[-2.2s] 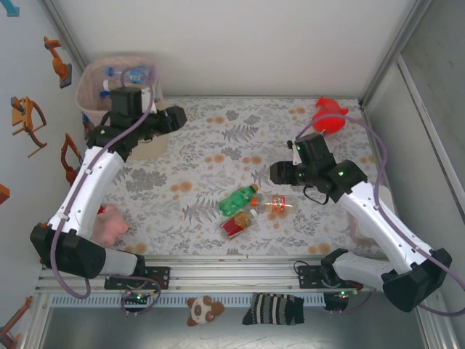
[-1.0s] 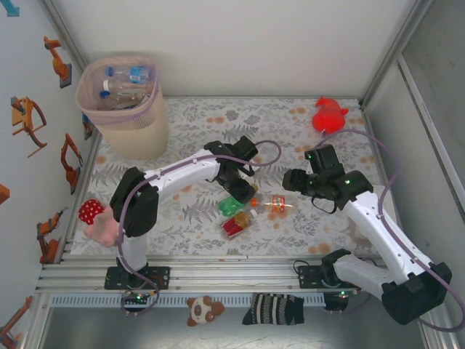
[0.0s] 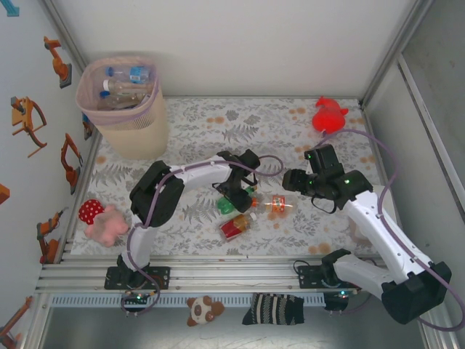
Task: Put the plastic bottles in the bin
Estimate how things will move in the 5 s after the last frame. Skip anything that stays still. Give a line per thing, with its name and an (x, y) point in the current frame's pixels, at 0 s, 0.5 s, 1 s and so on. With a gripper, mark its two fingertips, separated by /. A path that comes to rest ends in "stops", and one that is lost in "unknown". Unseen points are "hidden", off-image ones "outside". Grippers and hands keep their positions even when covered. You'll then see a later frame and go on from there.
green plastic bottle: (235, 199) (228, 193) (217, 172) (191, 162) (174, 155) (183, 164) (190, 177) (194, 188) stops
robot's left gripper: (230, 195)/(242, 208) (225, 190)/(236, 201) (213, 166)/(227, 176) (175, 120)/(193, 128) (146, 99)/(166, 105) (169, 133)/(187, 142) (180, 145)/(198, 156) (186, 176)/(204, 185) (193, 185)/(211, 195) (194, 186)/(209, 194) (194, 188)/(206, 195)

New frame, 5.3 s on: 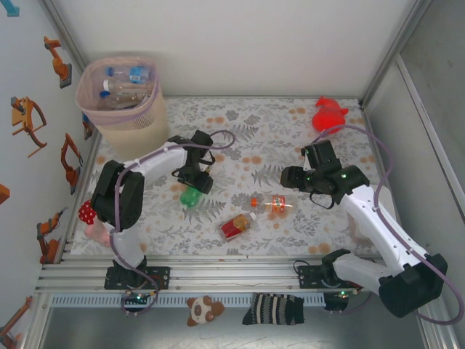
green plastic bottle: (195, 189) (170, 149) (138, 110) (116, 91) hidden hidden hidden (97, 95) stops
robot's left gripper: (192, 184)/(205, 190) (171, 136)/(187, 142) (125, 96)/(144, 102) (91, 69)/(111, 75) (78, 74)/(96, 80) (89, 89)/(106, 93) (86, 81)/(109, 84) (91, 75)/(111, 76) (142, 109)/(159, 113) (194, 159)/(209, 166) (224, 193)/(239, 206)

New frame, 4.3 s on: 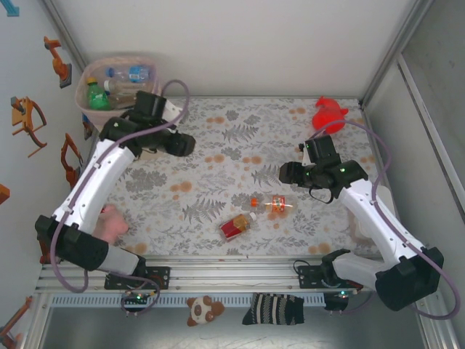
tea bottle with red and gold label: (237, 225) (237, 225) (237, 225) (237, 226) (238, 226) (235, 222) (222, 194) (191, 145) (143, 92) (116, 73) (111, 79)
robot's left gripper: (176, 139)/(191, 145) (212, 179)/(226, 189) (230, 207)/(247, 225) (231, 217)/(246, 237) (232, 222)/(243, 235) (231, 218)/(241, 230) (220, 193)/(232, 202) (187, 146)/(201, 150) (140, 96)/(156, 95) (109, 76)/(125, 72) (107, 85)/(120, 79)

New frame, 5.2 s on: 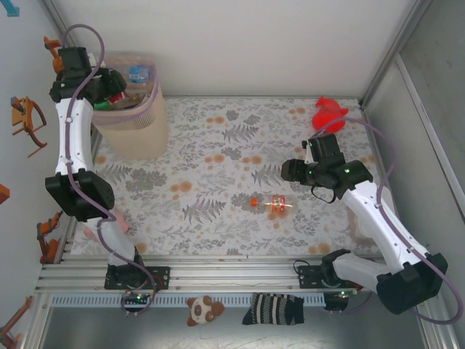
tea bottle with red and gold label: (113, 83) (113, 94) (120, 99) (125, 104) stops
clear bottle with orange cap: (275, 204) (275, 204) (275, 204) (275, 204) (275, 204) (275, 204) (274, 203) (272, 203) (270, 202) (267, 199) (260, 187)
robot's left gripper: (108, 89)/(121, 83) (101, 90)/(118, 81) (115, 76)/(126, 71) (127, 93)/(136, 90) (128, 94)/(137, 90) (132, 89)/(142, 86) (140, 107)/(149, 102) (144, 107)/(153, 103) (148, 107)/(157, 103) (163, 107)/(172, 106) (180, 112)/(193, 118)
robot's right gripper: (285, 171)/(301, 174) (285, 171)/(301, 174) (284, 172)/(301, 175) (284, 172)/(301, 175) (285, 177)/(301, 180) (267, 193)/(281, 185) (253, 208)/(257, 192) (254, 212)/(256, 198) (254, 210)/(255, 202) (242, 200)/(244, 192) (236, 174)/(240, 167)

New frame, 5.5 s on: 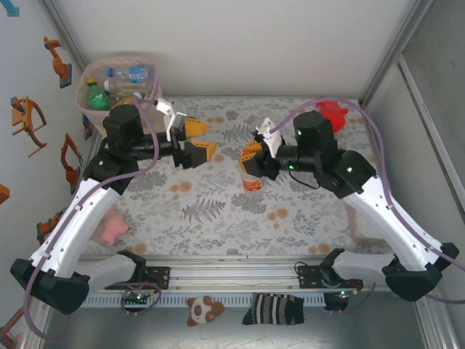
clear bottle with orange cap: (252, 174) (250, 169) (249, 165) (249, 165) (250, 165) (242, 154) (194, 107) (146, 75) (132, 81) (119, 88) (115, 90)
robot's left gripper: (207, 128)/(214, 148) (241, 152)/(238, 182) (256, 170)/(251, 194) (255, 168)/(250, 193) (253, 167)/(249, 188) (244, 159)/(244, 178) (188, 111)/(200, 121) (147, 91)/(160, 87) (114, 89)/(121, 74) (123, 97)/(125, 81) (119, 96)/(119, 73)
robot's right gripper: (239, 160)/(243, 153) (241, 159)/(244, 149) (250, 151)/(253, 141) (251, 150)/(254, 140) (252, 151)/(255, 140) (258, 151)/(270, 125) (266, 149)/(281, 125) (263, 149)/(278, 126) stops

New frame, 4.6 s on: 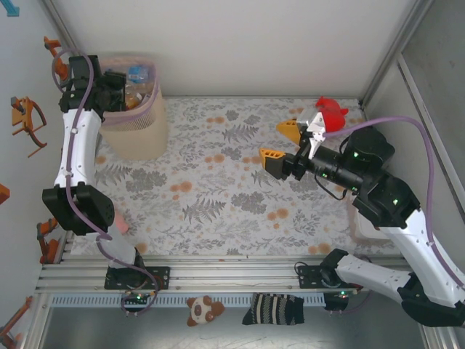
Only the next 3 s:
robot's left gripper: (124, 97)/(125, 81) (117, 95)/(117, 72) (114, 93)/(115, 72) (108, 111)/(119, 95) (113, 155)/(138, 145) (118, 176)/(145, 171) (128, 168)/(152, 166)
robot's right gripper: (261, 150)/(277, 129) (262, 150)/(278, 129) (262, 150)/(278, 129) (269, 146)/(290, 130) (293, 159)/(322, 152) (309, 174)/(336, 174) (315, 163)/(341, 167)

